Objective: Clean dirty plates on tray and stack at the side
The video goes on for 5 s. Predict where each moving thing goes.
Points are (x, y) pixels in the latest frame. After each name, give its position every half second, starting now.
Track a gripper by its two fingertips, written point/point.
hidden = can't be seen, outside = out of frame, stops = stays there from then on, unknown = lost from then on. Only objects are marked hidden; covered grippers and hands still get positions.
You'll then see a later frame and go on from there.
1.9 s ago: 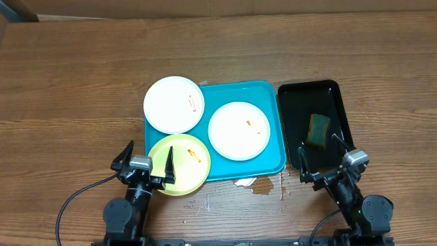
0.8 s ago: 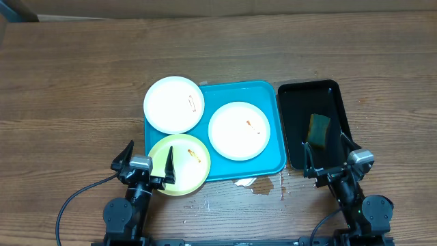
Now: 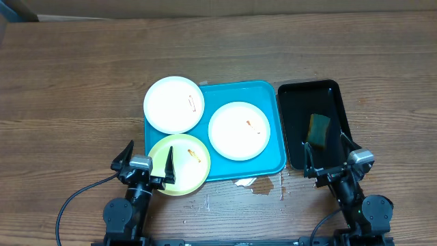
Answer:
robot's left gripper: (134, 141)/(171, 147) (134, 141)/(171, 147) (134, 141)/(171, 147) (135, 141)/(171, 147) (140, 140)/(176, 149) (130, 118)/(171, 130) (154, 104)/(185, 103) (190, 123)/(212, 122) (206, 138)/(224, 138) (214, 135)/(215, 135) (199, 115)/(215, 119)
robot's right gripper: (307, 144)/(341, 135) (307, 144)/(341, 135) (307, 144)/(341, 135) (307, 144)/(341, 135) (307, 144)/(340, 135) (328, 127)/(368, 120) (306, 106)/(337, 110) (313, 111)/(336, 118) (309, 113)/(330, 122) (307, 118)/(328, 127) (307, 118)/(328, 127)

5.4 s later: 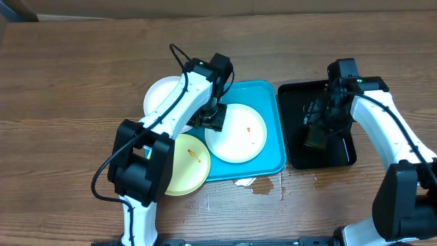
white plate: (236, 133) (236, 133) (236, 133) (236, 133) (236, 133) (236, 133) (236, 133) (240, 128) (244, 123) stops
robot's left gripper: (199, 127)/(216, 130) (201, 130)/(216, 131) (206, 131)/(215, 131) (205, 130)/(217, 130) (205, 129)/(219, 128) (204, 128)/(220, 128) (204, 127)/(221, 127) (215, 124)/(215, 124) (211, 120)/(223, 120) (214, 125)/(214, 125) (214, 125)/(214, 125)
robot's right gripper: (308, 123)/(329, 132) (307, 126)/(328, 134) (305, 124)/(326, 132) (312, 134)/(316, 135) (308, 126)/(324, 132) (307, 127)/(324, 133) (316, 133)/(316, 133) (321, 119)/(321, 119) (319, 120)/(319, 120) (319, 124)/(319, 124) (318, 121)/(318, 121)

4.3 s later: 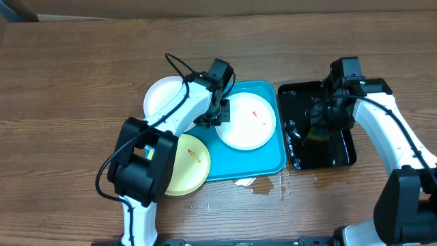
green and yellow sponge: (318, 130) (318, 128) (318, 127) (312, 123) (290, 110) (280, 113) (271, 115) (262, 118) (254, 122) (252, 107) (297, 108)
robot's right gripper: (319, 122)/(319, 122) (319, 125)/(319, 125) (318, 119)/(318, 119) (317, 117)/(317, 117) (289, 108)/(289, 108) (266, 106)/(266, 106) (265, 114)/(265, 114) (259, 118)/(259, 118) (251, 123)/(251, 122) (250, 106)/(250, 106) (293, 102)/(294, 102)

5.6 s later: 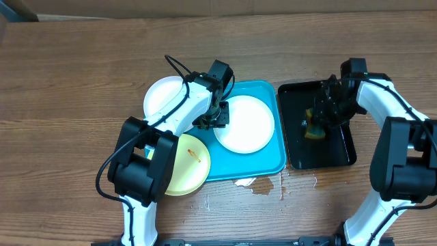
white plate: (244, 124) (244, 124) (244, 124) (244, 121) (244, 113) (244, 105) (259, 95) (282, 85) (330, 74) (313, 70) (296, 66)
robot's left gripper: (210, 125)/(219, 125) (208, 125)/(222, 124) (211, 124)/(219, 123) (213, 125)/(214, 125) (214, 110)/(215, 110) (214, 100)/(214, 100) (220, 92)/(220, 92) (253, 78)/(253, 78) (307, 71)/(307, 71) (313, 60)/(313, 60) (289, 72)/(290, 72)
robot's right gripper: (312, 121)/(314, 122) (312, 105)/(326, 110) (314, 93)/(345, 103) (314, 90)/(345, 100) (314, 89)/(345, 100) (315, 77)/(346, 87) (345, 66)/(371, 85) (419, 80)/(436, 111) (423, 81)/outside stops

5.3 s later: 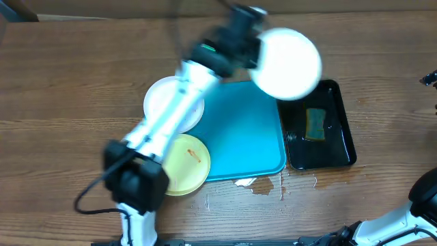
white plate: (285, 64) (128, 55) (111, 90) (105, 90) (107, 95) stops
robot's left gripper: (237, 46)/(237, 46) (95, 69)/(95, 68) (84, 102)/(84, 102) (79, 102)/(79, 102) (77, 111)/(102, 92) (117, 97)/(136, 80) (142, 81)/(170, 71) (145, 86)/(176, 75) stops
robot's right gripper: (423, 81)/outside (423, 81)/outside (423, 81)/outside (423, 81)/outside (423, 81)/outside (419, 66)/(425, 99) (349, 82)/(363, 111) (270, 112)/(287, 118) (266, 149)/(266, 149) (270, 159)/(270, 159) (266, 169)/(266, 169)

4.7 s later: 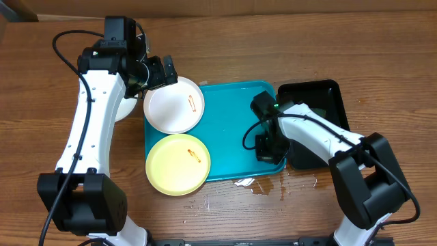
robot's right gripper: (270, 163)/(270, 163) (265, 164)/(265, 164) (270, 168)/(270, 168) (274, 174)/(274, 174) (272, 154)/(272, 154) (306, 129)/(306, 129) (299, 157)/(299, 157) (298, 166)/(298, 166) (299, 170)/(299, 170) (296, 172)/(296, 172) (296, 154)/(300, 156)

